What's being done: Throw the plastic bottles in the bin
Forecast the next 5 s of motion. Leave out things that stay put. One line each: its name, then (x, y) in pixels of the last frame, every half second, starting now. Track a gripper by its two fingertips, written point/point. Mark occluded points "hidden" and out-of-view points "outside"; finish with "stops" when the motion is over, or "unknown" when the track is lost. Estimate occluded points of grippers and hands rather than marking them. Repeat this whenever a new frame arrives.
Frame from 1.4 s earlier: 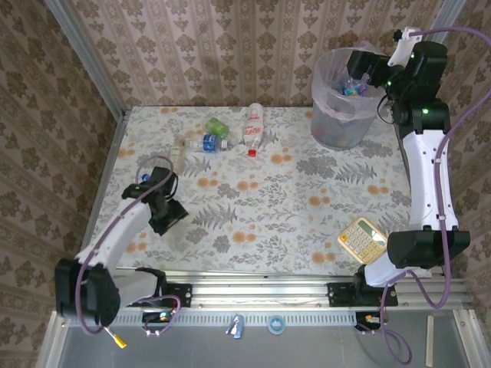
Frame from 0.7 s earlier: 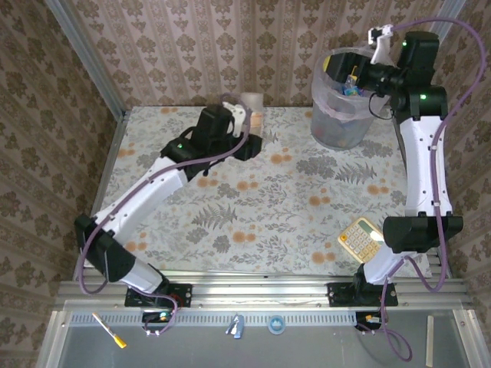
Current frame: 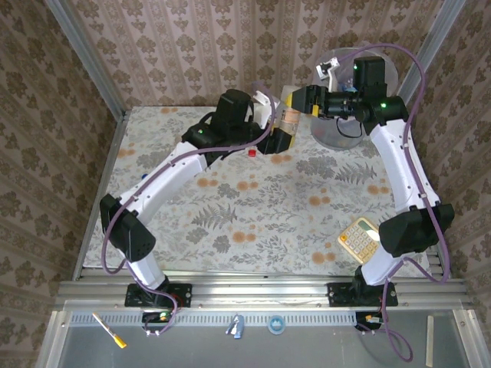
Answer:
clear bottle with orange label: (288, 117) (299, 107) (310, 98) (338, 71) (401, 21) (386, 30) (369, 57) (358, 89) stops
robot's left gripper: (282, 132)/(292, 139) (285, 133)/(295, 141) (281, 129)/(299, 143) (242, 132)/(262, 139) (232, 133)/(254, 139) (230, 132)/(253, 138) (223, 130)/(246, 135) (202, 136)/(227, 135) (180, 158)/(205, 149) (166, 185)/(189, 169) (158, 203)/(178, 186)
robot's right gripper: (287, 102)/(299, 106) (288, 98)/(295, 100) (292, 92)/(300, 93) (339, 51)/(355, 53) (403, 9)/(428, 10) (416, 1)/(445, 1) (366, 24)/(399, 30) (370, 17)/(405, 23) (362, 23)/(395, 27) (355, 33)/(387, 36) (346, 43)/(377, 44)

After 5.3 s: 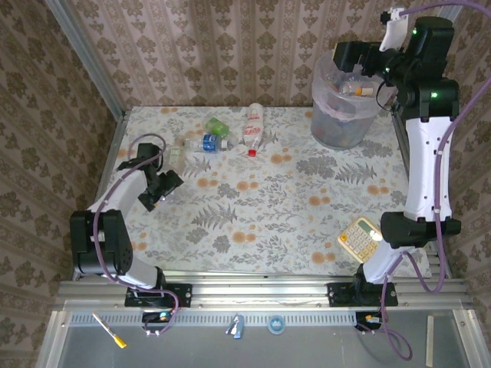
water bottle with blue cap and label: (156, 187) (156, 187) (154, 181) (148, 167) (154, 151) (209, 132) (263, 113) (277, 110) (280, 112) (288, 104) (346, 54)
robot's left gripper: (157, 204)/(176, 187) (158, 205)/(176, 189) (161, 204)/(173, 192) (154, 204)/(166, 192) (160, 156)/(175, 148) (228, 119)/(242, 124) (265, 121)/(277, 129) (276, 125)/(287, 135) (276, 125)/(287, 135) (262, 126)/(280, 136) (240, 121)/(260, 130)
robot's right gripper: (338, 47)/(369, 46) (317, 61)/(346, 53) (317, 62)/(346, 53) (317, 62)/(346, 53) (316, 61)/(345, 55) (312, 67)/(338, 63) (285, 79)/(301, 80) (280, 86)/(291, 88) (285, 85)/(289, 86) (294, 75)/(300, 75) (368, 29)/(379, 28)

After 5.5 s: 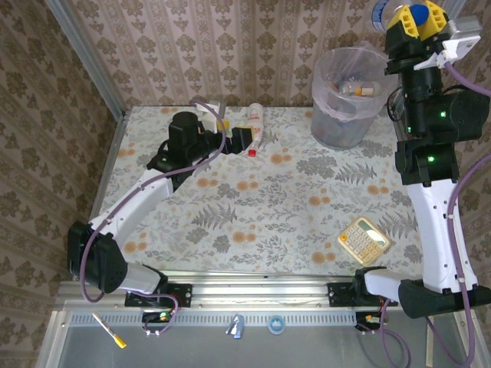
water bottle with blue cap and label: (389, 15) (373, 34) (359, 57) (353, 90) stops
Coca-Cola bottle with red cap: (254, 128) (254, 128) (254, 128) (254, 128) (254, 128) (254, 128) (254, 128) (254, 128) (254, 127) (254, 119) (278, 105)
robot's left gripper: (229, 124)/(251, 130) (226, 123)/(249, 129) (222, 126)/(245, 131) (221, 129)/(244, 133) (224, 136)/(247, 137) (232, 144)/(252, 145) (242, 153)/(258, 154) (243, 154)/(258, 154) (246, 154)/(255, 155) (244, 158)/(249, 158) (258, 138)/(263, 140)
robot's right gripper: (409, 7)/(425, 4) (407, 5)/(423, 2) (364, 25)/(391, 30) (371, 26)/(404, 31) (364, 27)/(397, 31) (353, 38)/(386, 40) (345, 55)/(377, 57) (341, 61)/(370, 63) (335, 63)/(364, 65) (332, 66)/(360, 68) (323, 64)/(347, 71)

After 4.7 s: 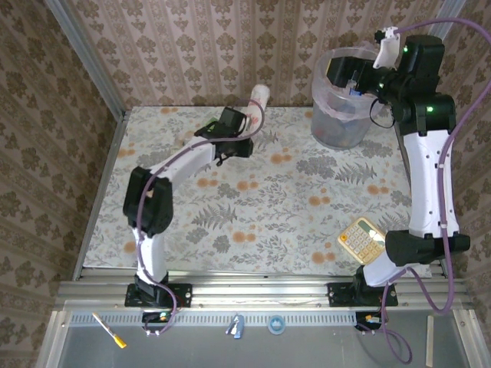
Coca-Cola bottle with red cap: (254, 113) (294, 100) (299, 95) (309, 96) (316, 101) (327, 87) (363, 59) (409, 27) (429, 19) (410, 48) (390, 76)
robot's left gripper: (244, 148)/(249, 149) (270, 141)/(274, 144) (277, 137)/(282, 141) (281, 134)/(286, 138) (290, 139)/(294, 144) (282, 131)/(302, 153) (256, 130)/(279, 142) (247, 130)/(272, 139) (239, 131)/(265, 139) (225, 141)/(251, 145) (213, 144)/(239, 145)
robot's right gripper: (331, 65)/(359, 68) (316, 66)/(338, 74) (313, 72)/(333, 80) (314, 77)/(335, 86) (319, 75)/(334, 82) (326, 68)/(337, 73) (373, 21)/(390, 22) outside outside (363, 28)/(399, 32) (382, 16)/(423, 19)

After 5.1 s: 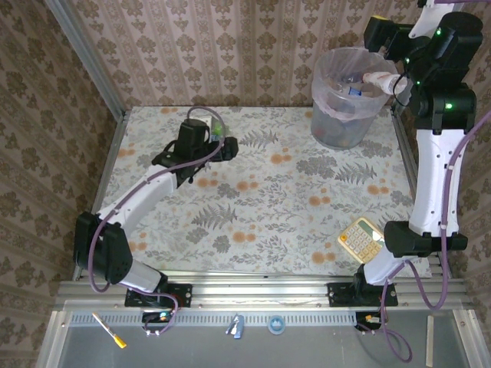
clear square bottle with pale green label: hidden hidden (176, 155) (176, 155) (176, 155) (167, 144) (177, 131) (222, 118) (267, 105) (288, 100) (292, 98)
robot's left gripper: (206, 145)/(232, 144) (182, 164)/(207, 155) (165, 168)/(191, 160) (162, 170)/(186, 166) (167, 166)/(185, 164) (162, 173)/(175, 171) (161, 137)/(175, 135) (231, 115)/(244, 122) (263, 110)/(275, 119) (272, 110)/(283, 120) (276, 109)/(288, 120)
robot's right gripper: (378, 19)/(419, 21) (369, 29)/(408, 30) (362, 35)/(398, 36) (354, 40)/(389, 39) (350, 41)/(384, 39) (345, 47)/(378, 45) (343, 45)/(375, 45) (327, 47)/(349, 51) (302, 62)/(318, 65) (293, 71)/(307, 73) (296, 74)/(305, 75)

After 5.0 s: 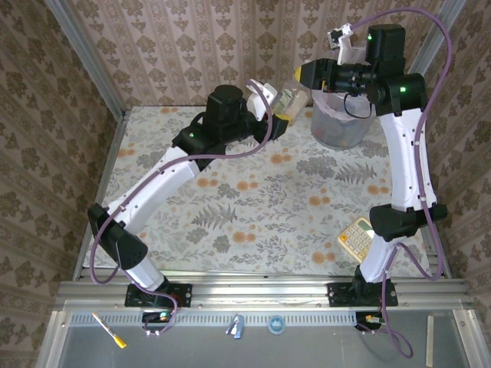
Coca-Cola bottle with red cap: hidden hidden (386, 82) (386, 82) (386, 82) (378, 82) stops
clear square bottle with pale green label: (292, 98) (295, 94) (344, 46) (381, 16) (399, 6) (357, 75) (352, 76) stops
robot's left gripper: (276, 109)/(288, 120) (269, 111)/(292, 132) (240, 119)/(264, 130) (232, 118)/(258, 128) (230, 117)/(256, 126) (224, 117)/(249, 125) (220, 123)/(245, 127) (212, 132)/(238, 132) (199, 144)/(223, 135) (188, 160)/(205, 142) (188, 157)/(202, 138)
robot's right gripper: (296, 74)/(305, 75) (301, 70)/(309, 70) (351, 28)/(366, 25) (397, 2)/outside outside (358, 32)/(388, 34) (376, 13)/(411, 15) (364, 21)/(401, 22) (357, 32)/(393, 30) (348, 48)/(383, 45) (347, 56)/(382, 52)

